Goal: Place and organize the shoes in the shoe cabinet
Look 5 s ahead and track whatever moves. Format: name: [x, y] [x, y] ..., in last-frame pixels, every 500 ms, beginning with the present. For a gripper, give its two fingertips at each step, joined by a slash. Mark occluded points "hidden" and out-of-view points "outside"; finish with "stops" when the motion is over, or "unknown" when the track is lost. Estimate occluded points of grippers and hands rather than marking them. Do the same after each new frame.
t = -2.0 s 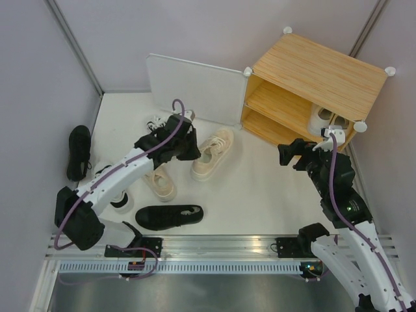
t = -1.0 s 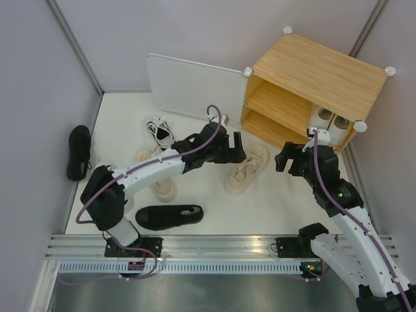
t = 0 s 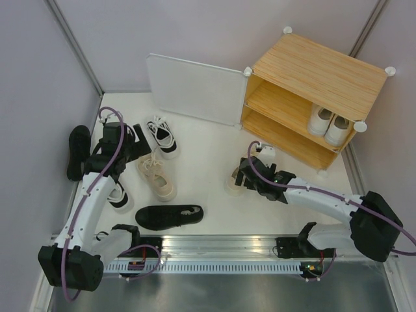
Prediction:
beige lace-up sneaker: [247, 169] [247, 170] [246, 172] [265, 131] [283, 114] [288, 111] [292, 108] [292, 108] [294, 107] [299, 103] [303, 98]
robot's right gripper: [239, 177]/[258, 180] [243, 178]/[251, 180] [254, 178]/[254, 178] [278, 139]/[278, 139] [294, 124]/[294, 124] [297, 116]/[303, 119] [296, 114]/[310, 122] [284, 113]/[305, 123] [274, 122]/[295, 132] [276, 118]/[292, 126] [283, 112]/[298, 119]

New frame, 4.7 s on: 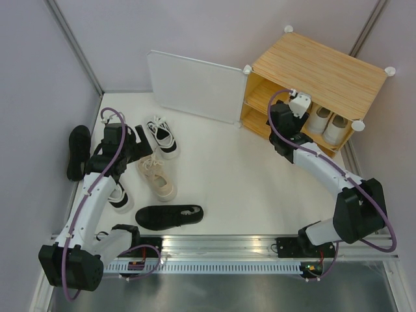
beige lace-up sneaker: [302, 101] [304, 96] [295, 98] [292, 102] [293, 100] [296, 98] [296, 97] [297, 97] [299, 97] stops
robot's right gripper: [280, 115]/[295, 122] [284, 112]/[299, 119] [312, 122]/[312, 122] [295, 121]/[306, 124] [282, 114]/[304, 119] [281, 111]/[303, 117] [282, 114]/[303, 120] [284, 110]/[302, 116] [288, 110]/[304, 119] [288, 104]/[304, 113] [290, 101]/[305, 111]

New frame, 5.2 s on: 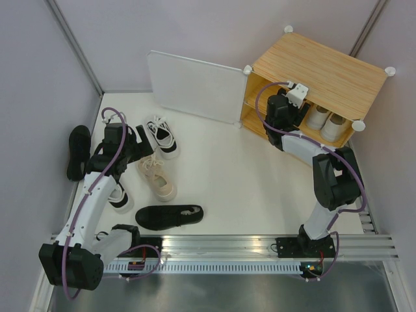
beige lace-up sneaker: [156, 175] [156, 175] [156, 175] [156, 175] [156, 175] [156, 175] [156, 175] [156, 175] [157, 175] [159, 174] [169, 154]
robot's left gripper: [128, 154]/[150, 147] [128, 154]/[150, 147] [128, 154]/[150, 147] [128, 154]/[150, 147] [128, 154]/[150, 147] [128, 154]/[150, 147] [128, 155]/[150, 147] [136, 173]/[156, 166] [147, 184]/[160, 178] [152, 185]/[152, 185] [166, 155]/[166, 155]
robot's right gripper: [290, 101]/[306, 110] [287, 103]/[306, 112] [286, 103]/[306, 113] [286, 113]/[304, 121] [288, 114]/[298, 119] [291, 111]/[300, 116] [279, 111]/[299, 118] [266, 138]/[286, 140] [266, 145]/[286, 146] [267, 147]/[286, 147] [268, 148]/[288, 148]

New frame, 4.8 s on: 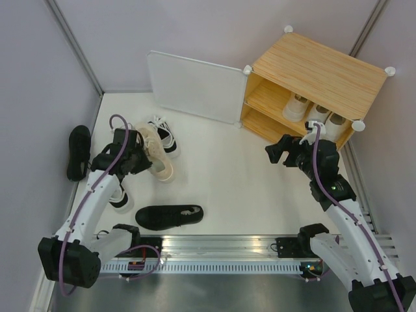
beige lace-up sneaker: [153, 151] [193, 157] [233, 163] [246, 164] stops
robot's left gripper: [150, 165]/[150, 165] [211, 160]/[211, 160] [235, 165]/[243, 167] [216, 138]/[237, 141] [143, 144]/[163, 137] [133, 158]/[155, 151] stops
robot's right gripper: [267, 147]/[287, 148] [277, 145]/[298, 146] [278, 151]/[300, 152] [274, 155]/[295, 157] [241, 177]/[262, 175] [233, 183]/[254, 183] [232, 180]/[250, 180] [233, 169]/[252, 169] [237, 177]/[255, 175] [230, 173]/[252, 173] [245, 163]/[259, 166]

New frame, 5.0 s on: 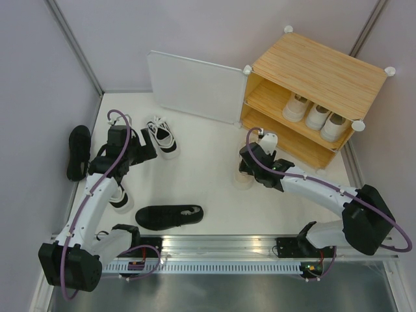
beige lace-up sneaker: [248, 162] [247, 159] [248, 141] [262, 107] [265, 100] [265, 98] [267, 98] [268, 97] [271, 92] [275, 87] [277, 85]
robot's right gripper: [245, 163]/[259, 166] [249, 170]/[252, 171] [256, 143]/[256, 143] [275, 119]/[275, 119] [273, 105]/[276, 107] [271, 102]/[284, 111] [268, 99]/[286, 108] [253, 112]/[273, 117] [255, 105]/[271, 108] [263, 97]/[279, 101] [264, 97]/[279, 101]

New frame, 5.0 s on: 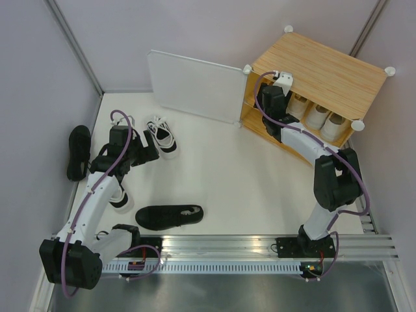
robot's left gripper: [136, 158]/[157, 152] [136, 158]/[157, 152] [136, 158]/[157, 152] [136, 158]/[157, 152] [136, 158]/[157, 152] [136, 158]/[157, 152] [136, 159]/[157, 153] [140, 167]/[160, 159] [126, 170]/[144, 158] [110, 195]/[124, 178] [120, 190]/[122, 188]
robot's right gripper: [264, 97]/[280, 101] [261, 97]/[280, 102] [267, 101]/[282, 105] [271, 101]/[280, 104] [272, 100]/[282, 103] [265, 104]/[285, 109] [255, 140]/[274, 139] [252, 162]/[269, 160] stops

